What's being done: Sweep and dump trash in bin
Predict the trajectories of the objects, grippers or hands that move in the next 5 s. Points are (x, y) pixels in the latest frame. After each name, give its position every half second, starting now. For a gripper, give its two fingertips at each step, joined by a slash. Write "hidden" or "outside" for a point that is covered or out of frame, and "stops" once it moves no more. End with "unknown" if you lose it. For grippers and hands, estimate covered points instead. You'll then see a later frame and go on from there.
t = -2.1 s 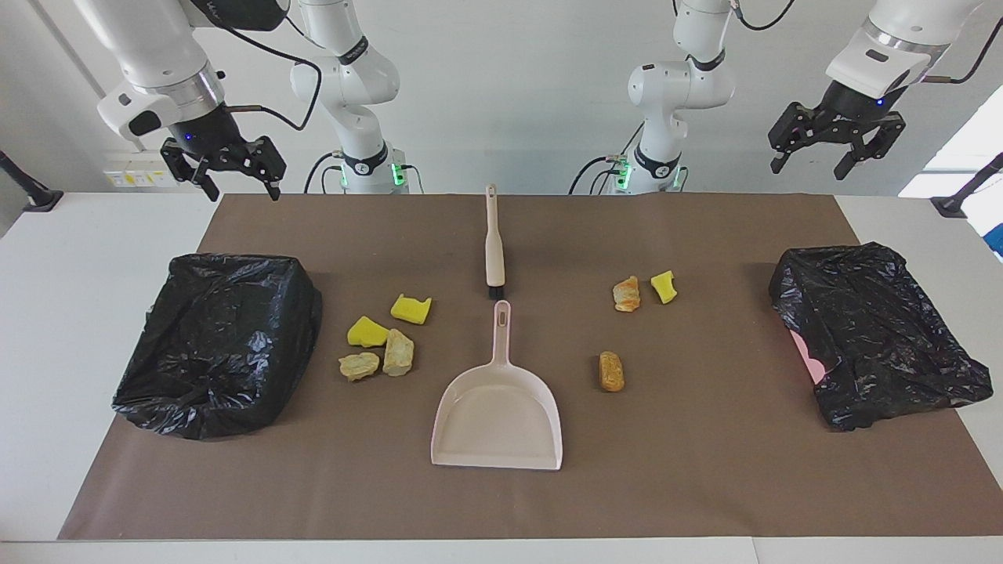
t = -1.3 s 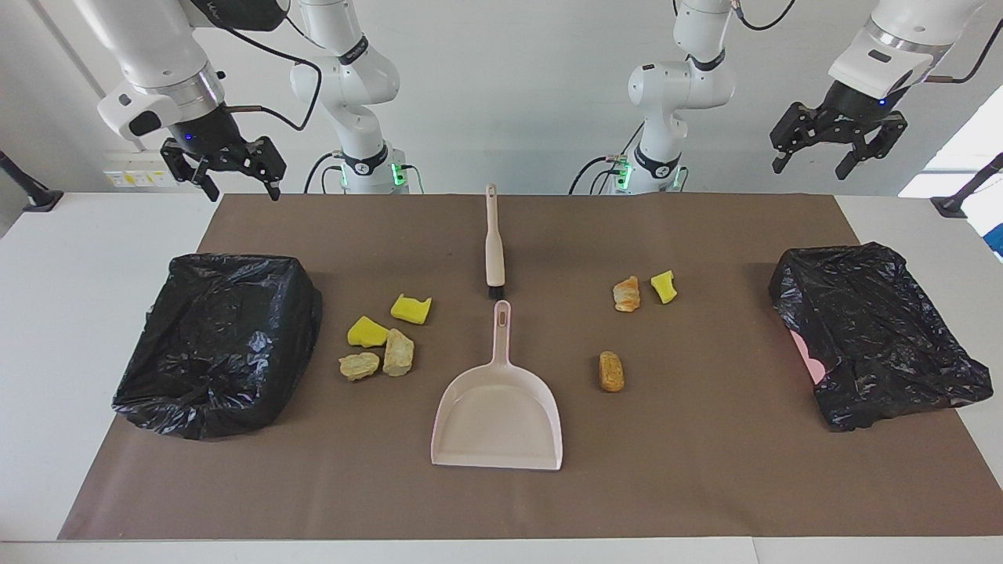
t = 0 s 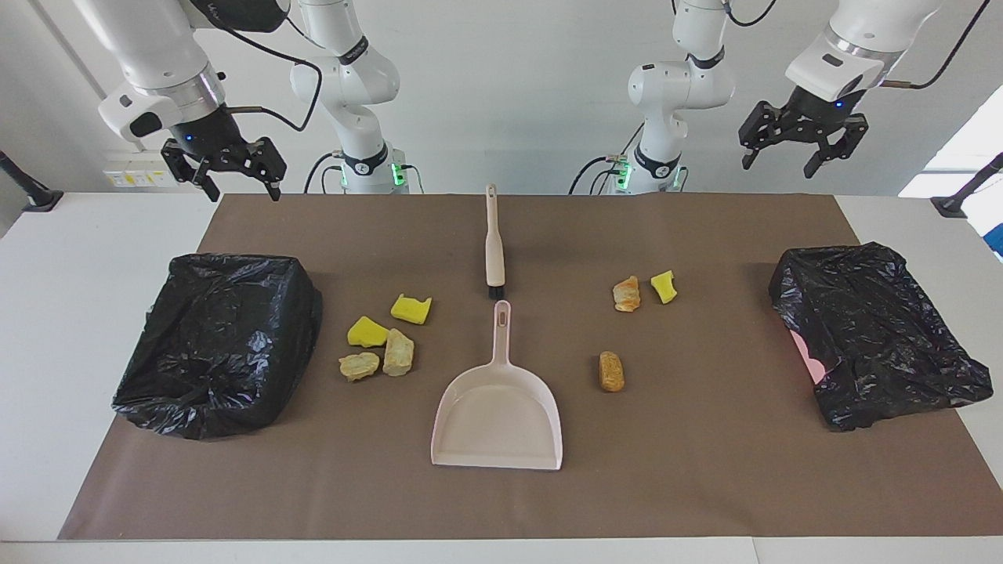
hand brush: (494, 244) (494, 244) (494, 244) (494, 244) (494, 244) (494, 244) (494, 244) (494, 244) (494, 244) (506, 242) (550, 238)
robot's left gripper: (748, 166)/(806, 173) (670, 166)/(723, 178) (577, 184)/(624, 191) (517, 192)/(559, 197) (484, 211)/(522, 214) (481, 207)/(516, 210) (479, 210)/(506, 213) (487, 211)/(501, 212) (488, 210)/(501, 211) (505, 206)/(516, 206) (565, 196)/(576, 193)
robot's right gripper: (219, 198)/(275, 197) (219, 198)/(275, 197) (224, 204)/(280, 203) (262, 256)/(318, 251) (336, 310)/(386, 307) (374, 324)/(423, 324) (393, 326)/(440, 326) (393, 328)/(440, 329) (393, 328)/(441, 329) (398, 328)/(445, 328) (411, 330)/(458, 333)

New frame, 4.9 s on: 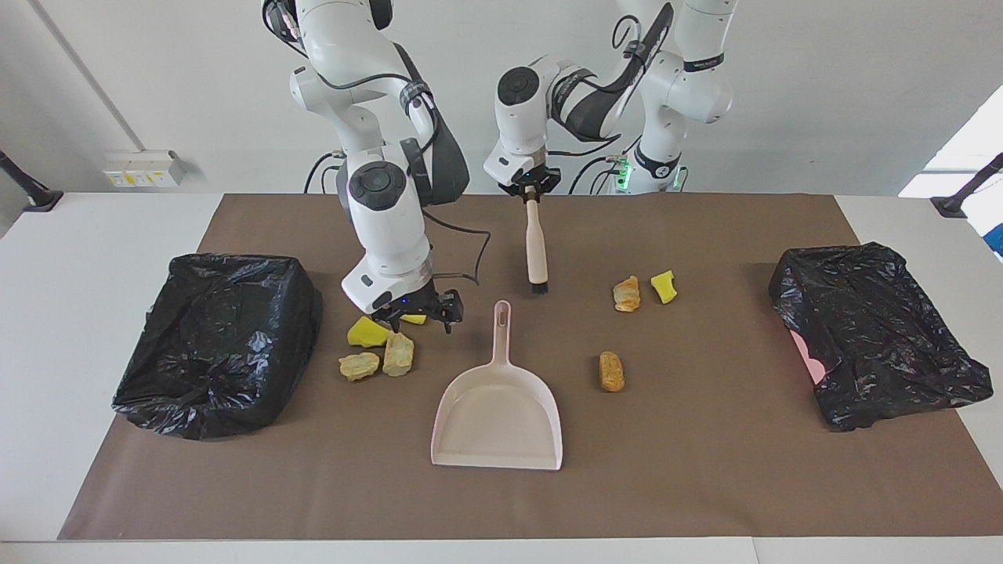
pink dustpan: (497, 404) (497, 404) (497, 404) (497, 404) (498, 404) (500, 383) (500, 341) (496, 332) (504, 326) stops
hand brush: (534, 238) (593, 238) (658, 240) (666, 238) (632, 256) (613, 268) (615, 267) (626, 270) (629, 276) (615, 282) (578, 290)
toy croissant: (627, 293) (627, 293) (627, 293) (627, 293) (624, 293) (596, 302) (588, 302) (588, 302) (588, 302) (576, 303) (537, 306)
small yellow sponge piece: (663, 287) (663, 287) (663, 287) (662, 287) (650, 293) (620, 310) (612, 312) (615, 314) (615, 315) (601, 317) (554, 325)
robot's left gripper: (548, 198)/(559, 196) (602, 200)/(612, 194) (633, 205)/(641, 197) (623, 218)/(631, 211) (591, 231)/(599, 226) (581, 236)/(591, 233) (601, 225)/(612, 223) (609, 229)/(619, 227) (601, 240)/(611, 238) (562, 243)/(572, 243) (542, 247)/(552, 248)
robot's right gripper: (402, 329)/(449, 331) (459, 339)/(505, 342) (477, 343)/(522, 345) (490, 344)/(507, 345) (486, 343)/(501, 341) (445, 309)/(459, 301) (440, 306)/(447, 294) (442, 307)/(447, 295) (453, 309)/(458, 296) stops

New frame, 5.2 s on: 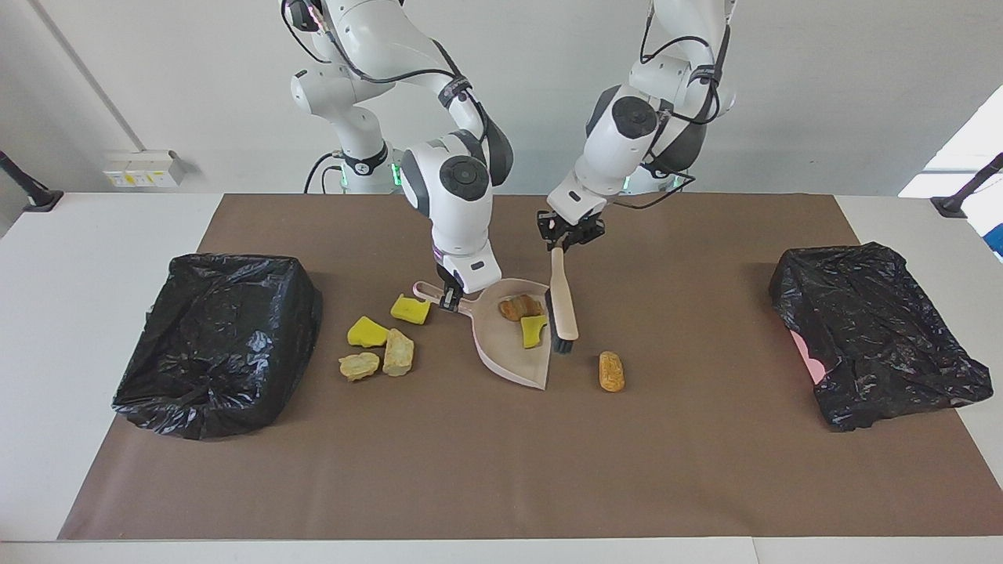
pink dustpan: (505, 327) (505, 329) (505, 329) (505, 329) (505, 329) (505, 329) (505, 329) (498, 333) (488, 340) (418, 330) (264, 303)
hand brush: (561, 293) (623, 322) (643, 339) (629, 335) (586, 312) (570, 305) (585, 308) (603, 310) (603, 305) (581, 278) (531, 217)
toy croissant: (519, 307) (522, 309) (522, 309) (522, 309) (520, 308) (517, 306) (516, 306) (509, 309) (499, 315) (434, 305) (294, 278)
small yellow sponge piece: (533, 329) (533, 332) (533, 332) (533, 332) (527, 330) (520, 327) (517, 326) (511, 330) (500, 337) (430, 326) (275, 297)
brown bread roll: (611, 371) (611, 371) (611, 371) (589, 359) (553, 341) (536, 333) (534, 332) (528, 337) (517, 344) (445, 335) (290, 311)
robot's left gripper: (553, 249)/(564, 251) (620, 280)/(633, 282) (662, 308)/(675, 311) (644, 291)/(656, 295) (589, 264)/(600, 269) (583, 261)/(594, 265) (602, 269)/(614, 271) (596, 267)/(607, 268) (584, 256)/(595, 256) (536, 214)/(547, 213) (517, 183)/(527, 182)
robot's right gripper: (452, 310)/(457, 298) (452, 309)/(457, 298) (452, 309)/(457, 298) (452, 309)/(457, 298) (452, 309)/(457, 298) (452, 309)/(457, 298) (451, 309)/(457, 298) (449, 310)/(454, 299) (398, 314)/(406, 302) (297, 279)/(310, 267) (182, 256)/(196, 245)

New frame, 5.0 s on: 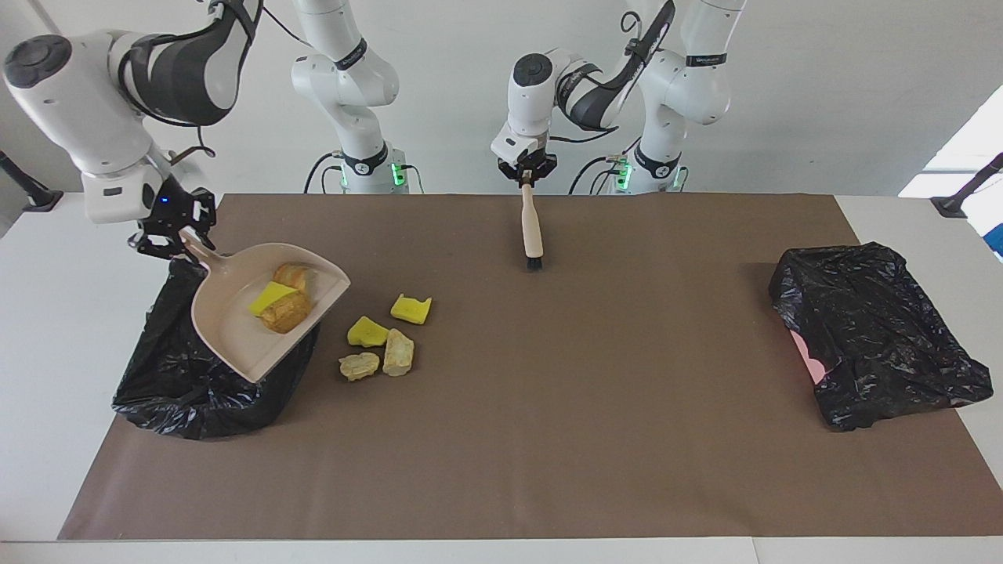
pink dustpan: (262, 302) (195, 285) (188, 291) (173, 288) (155, 278) (185, 271) (297, 279) (422, 340) (480, 357) (513, 372) (539, 387)
toy croissant: (291, 277) (227, 266) (226, 272) (237, 276) (236, 275) (230, 280) stops
small yellow sponge piece: (273, 296) (205, 282) (204, 290) (217, 296) (229, 302) (219, 311) (204, 316) stops
brown bread roll: (287, 310) (219, 298) (222, 304) (240, 306) (253, 306) stops
robot's left gripper: (517, 182)/(527, 182) (512, 176)/(522, 176) (511, 177)/(524, 177) (505, 183)/(533, 183) (512, 230)/(552, 231) (607, 250)/(658, 253) (729, 213)/(789, 218) (787, 197)/(848, 199) (785, 189)/(847, 193) stops
robot's right gripper: (180, 256)/(194, 245) (103, 245)/(117, 233) (115, 266)/(124, 253) (103, 270)/(105, 254) (89, 256)/(91, 240) (88, 201)/(93, 186) (216, 231)/(228, 219) (377, 287)/(391, 279) (472, 306)/(487, 302) (520, 323)/(535, 322) (525, 329)/(539, 328)

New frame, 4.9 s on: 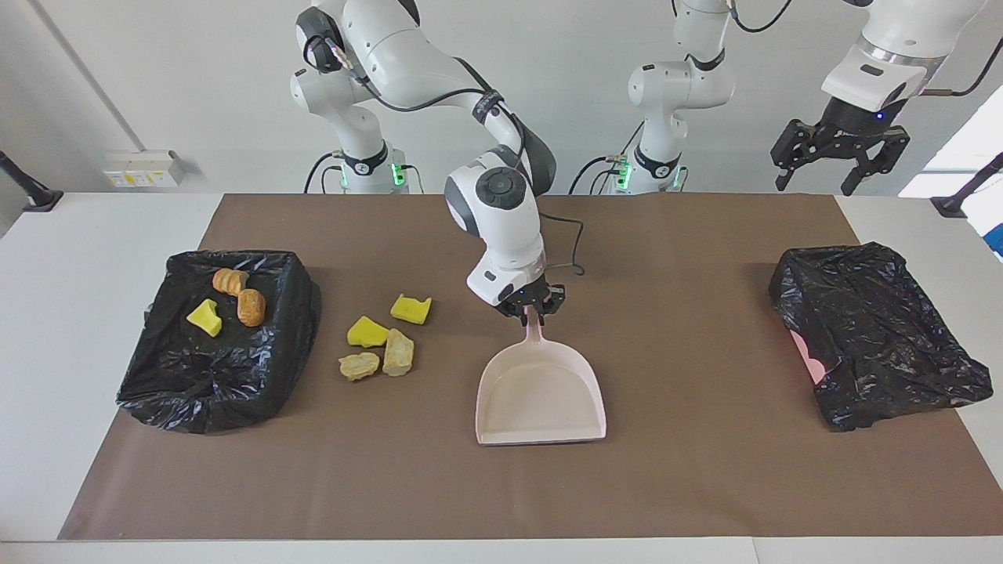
pink dustpan: (539, 385) (538, 391) (539, 390) (539, 390) (539, 390) (539, 390) (539, 390) (539, 390) (540, 391) (544, 386) (550, 364)
hand brush: hidden hidden (522, 207) (522, 207) (522, 207) (522, 207) (522, 207) (522, 207) (509, 204) (484, 204) (435, 239)
robot's left gripper: (784, 187)/(845, 190) (784, 187)/(845, 190) (779, 186)/(841, 191) (733, 210)/(794, 219) (620, 269)/(672, 281) (548, 311)/(594, 320) (520, 327)/(564, 332) (520, 333)/(560, 336) (533, 338)/(548, 339) (562, 318)/(577, 322) (587, 310)/(598, 320)
robot's right gripper: (524, 327)/(539, 326) (517, 328)/(553, 325) (501, 264)/(547, 260) (504, 199)/(544, 193) (504, 189)/(539, 183) (501, 191)/(534, 185) (511, 192)/(523, 190) (508, 188)/(518, 186) (481, 175)/(491, 174) (460, 183)/(470, 182) (407, 225)/(419, 225)

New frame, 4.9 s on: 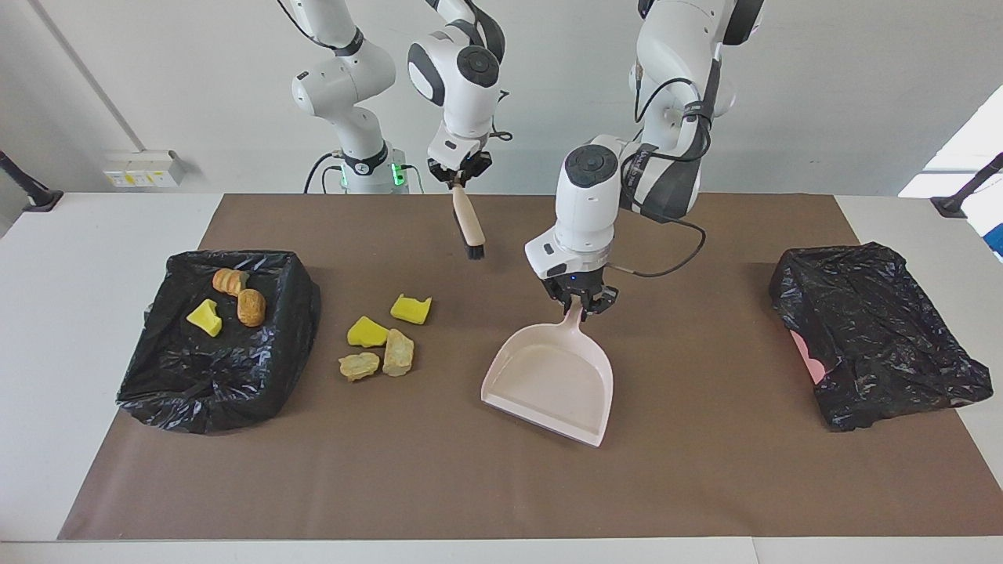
pink dustpan: (553, 373) (542, 342) (525, 317) (517, 310) (516, 309) (517, 307) (520, 309) (534, 315) (572, 321) (685, 322) (751, 320)
hand brush: (465, 211) (355, 311) (336, 343) (346, 341) (419, 325) (466, 307) (458, 285) (463, 252) (477, 231) (495, 234) (498, 239)
notched yellow sponge piece: (411, 309) (411, 309) (411, 309) (411, 309) (469, 289) (509, 285) (515, 288) (527, 295) (564, 299) (670, 299) (731, 298)
yellow sponge wedge: (367, 332) (367, 332) (367, 332) (369, 331) (443, 313) (493, 298) (499, 301) (511, 309) (547, 316) (656, 316) (720, 315)
small beige lump: (359, 365) (359, 365) (359, 365) (363, 364) (432, 342) (486, 330) (496, 328) (508, 334) (546, 339) (660, 343) (730, 342)
large beige lump: (398, 352) (398, 352) (398, 352) (398, 352) (456, 343) (509, 331) (522, 332) (537, 339) (577, 346) (697, 348) (769, 345)
robot's left gripper: (582, 310)/(594, 319) (585, 301)/(593, 312) (561, 277)/(567, 287) (560, 277)/(565, 287) (561, 277)/(567, 287) (563, 277)/(569, 287) (566, 279)/(573, 289) (573, 282)/(579, 293) (618, 287)/(626, 298) (733, 286)/(744, 298) (865, 266)/(881, 275)
robot's right gripper: (424, 205)/(435, 205) (344, 282)/(357, 282) (329, 310)/(342, 309) (353, 302)/(365, 300) (413, 291)/(424, 289) (467, 275)/(477, 273) (442, 256)/(453, 253) (461, 216)/(473, 215) (469, 201)/(480, 201) (493, 206)/(504, 206) (494, 214)/(504, 214)

